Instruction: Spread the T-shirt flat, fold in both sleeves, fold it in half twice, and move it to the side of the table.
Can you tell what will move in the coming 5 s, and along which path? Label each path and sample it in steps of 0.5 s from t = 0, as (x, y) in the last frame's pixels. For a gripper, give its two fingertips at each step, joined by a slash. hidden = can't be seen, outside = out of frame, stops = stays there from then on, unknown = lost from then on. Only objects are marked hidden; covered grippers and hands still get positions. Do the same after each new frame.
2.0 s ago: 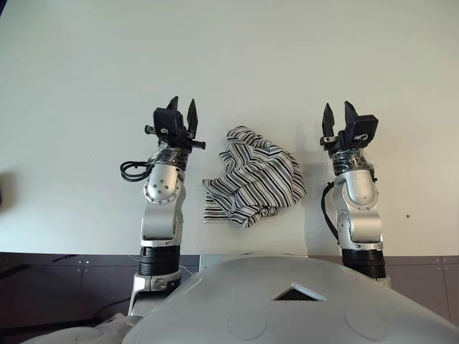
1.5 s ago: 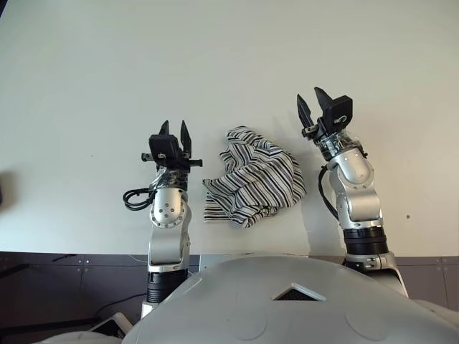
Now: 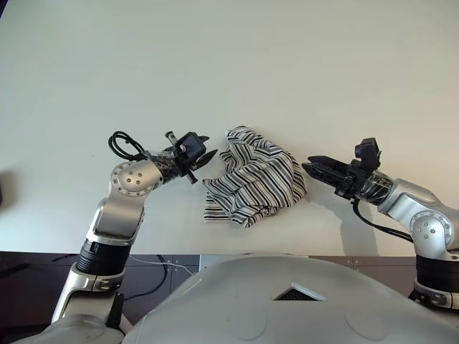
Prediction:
black and white striped T-shirt: (255, 180) (264, 171) (272, 162) (279, 157) (277, 159) (258, 165) (256, 171) (244, 181) (236, 189) stops
left gripper: (209, 138)/(218, 149) (231, 132)/(238, 144) (252, 127)/(258, 140) (264, 103)/(270, 119) (265, 116)/(265, 136) (237, 161)/(234, 175) (250, 169)/(248, 183) (231, 189)/(227, 204) (234, 133)/(235, 150) (226, 123)/(229, 136) (214, 129)/(217, 137)
right gripper: (301, 165)/(308, 158) (284, 159)/(289, 148) (266, 152)/(271, 138) (271, 152)/(276, 134) (309, 145)/(316, 130) (316, 152)/(325, 141) (258, 158)/(263, 142) (260, 173)/(264, 156) (262, 187)/(263, 171) stops

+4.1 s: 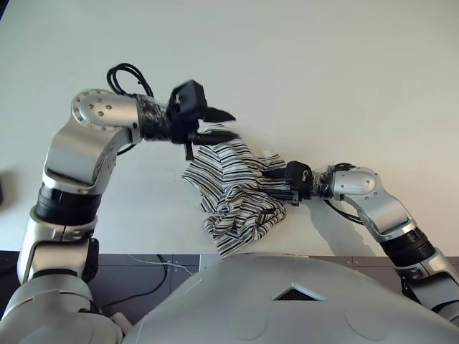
black and white striped T-shirt: (235, 191) (234, 191) (234, 191) (234, 191) (262, 152) (231, 177) (223, 179) (230, 168) (230, 165) (241, 167) (253, 160)
left gripper: (236, 118)/(239, 135) (224, 124)/(227, 136) (212, 130)/(214, 137) (213, 135)/(214, 140) (242, 75)/(245, 81) (187, 179)/(186, 183) (164, 206)/(162, 211) (164, 184)/(162, 188) (166, 165)/(164, 168) (187, 151)/(185, 156) (198, 144)/(197, 149)
right gripper: (261, 190)/(262, 173) (260, 190)/(261, 173) (259, 189)/(260, 173) (257, 188)/(259, 171) (302, 138)/(311, 125) (290, 123)/(298, 109) (298, 113)/(306, 99) (318, 104)/(328, 94) (303, 113)/(312, 101) (281, 146)/(286, 135) (284, 144)/(287, 135)

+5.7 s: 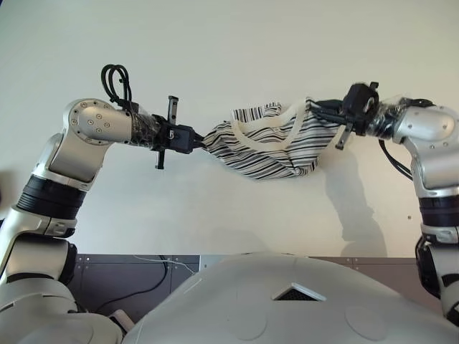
black and white striped T-shirt: (270, 141) (265, 151) (261, 159) (262, 153) (263, 139) (262, 148) stops
left gripper: (205, 139)/(205, 145) (202, 139)/(202, 145) (200, 139)/(200, 145) (197, 129)/(198, 136) (193, 100)/(196, 108) (193, 140)/(195, 147) (194, 140)/(196, 147) stops
right gripper: (310, 108)/(312, 102) (307, 134)/(311, 126) (307, 154)/(311, 146) (314, 142)/(317, 137) (323, 110)/(326, 105) (316, 161)/(319, 155) (318, 148)/(322, 139) (313, 145)/(316, 138) (333, 142)/(336, 134) (334, 136)/(337, 129) (333, 136)/(337, 128)

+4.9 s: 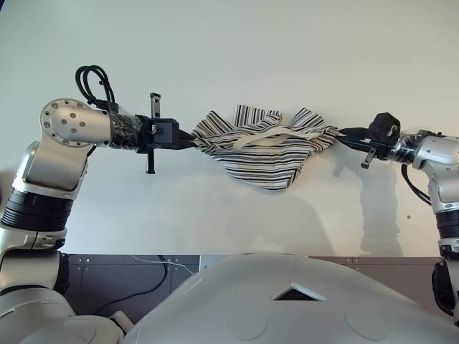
black and white striped T-shirt: (263, 145) (263, 145) (263, 145) (267, 142) (270, 44) (271, 81) (273, 118) (273, 133) (268, 123) (267, 125) (274, 127)
left gripper: (196, 138)/(197, 144) (194, 138)/(195, 145) (194, 138)/(195, 145) (201, 106)/(202, 113) outside outside (209, 50)/(210, 54) (206, 50)/(208, 54) (194, 42)/(202, 47) (157, 9)/(171, 16) (220, 122)/(223, 130)
right gripper: (334, 138)/(338, 130) (331, 132)/(336, 120) (328, 132)/(331, 127) (341, 110)/(344, 105) outside outside (330, 34)/(333, 29) (325, 32)/(328, 27) (331, 42)/(336, 34) (322, 86)/(325, 80) (338, 95)/(343, 87)

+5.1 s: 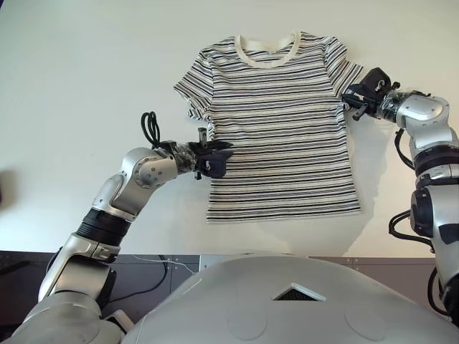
black and white striped T-shirt: (275, 128) (273, 138) (271, 142) (271, 144) (271, 144) (272, 144) (272, 144) (272, 144) (273, 144) stops
left gripper: (233, 145)/(234, 153) (224, 158)/(224, 166) (217, 135)/(219, 144) (180, 93)/(187, 100) (164, 87)/(171, 92) (172, 99)/(177, 104) (173, 97)/(178, 102) (174, 94)/(178, 99) (187, 80)/(191, 86) (217, 72)/(221, 77) (229, 70)/(234, 76)
right gripper: (341, 97)/(347, 88) (355, 100)/(363, 91) (341, 163)/(344, 153) (334, 197)/(336, 184) (350, 141)/(355, 129) (365, 75)/(374, 64) (359, 79)/(368, 68) (353, 82)/(363, 72) (352, 81)/(362, 70) (351, 78)/(361, 68) (355, 86)/(362, 77)

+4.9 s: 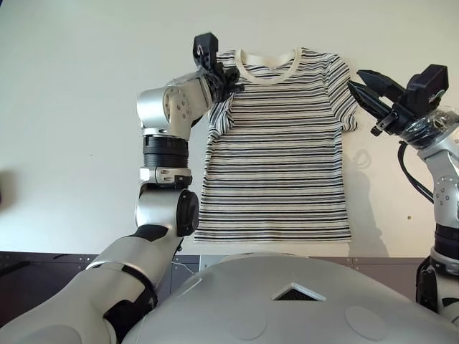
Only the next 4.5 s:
left gripper: (234, 68)/(238, 74) (207, 79)/(217, 84) (212, 88)/(222, 92) (216, 97)/(226, 101) (221, 106)/(230, 109) (221, 106)/(231, 109) (222, 108)/(231, 111) (223, 110)/(231, 114) (207, 145)/(212, 152) (186, 191)/(186, 203)
right gripper: (348, 82)/(357, 72) (382, 104)/(383, 96) (371, 91)/(373, 84) (360, 79)/(362, 72) (349, 66)/(352, 59) (307, 81)/(309, 74) (302, 101)/(305, 94) (306, 121)/(310, 116) (323, 140)/(329, 134) (345, 154)/(351, 148)

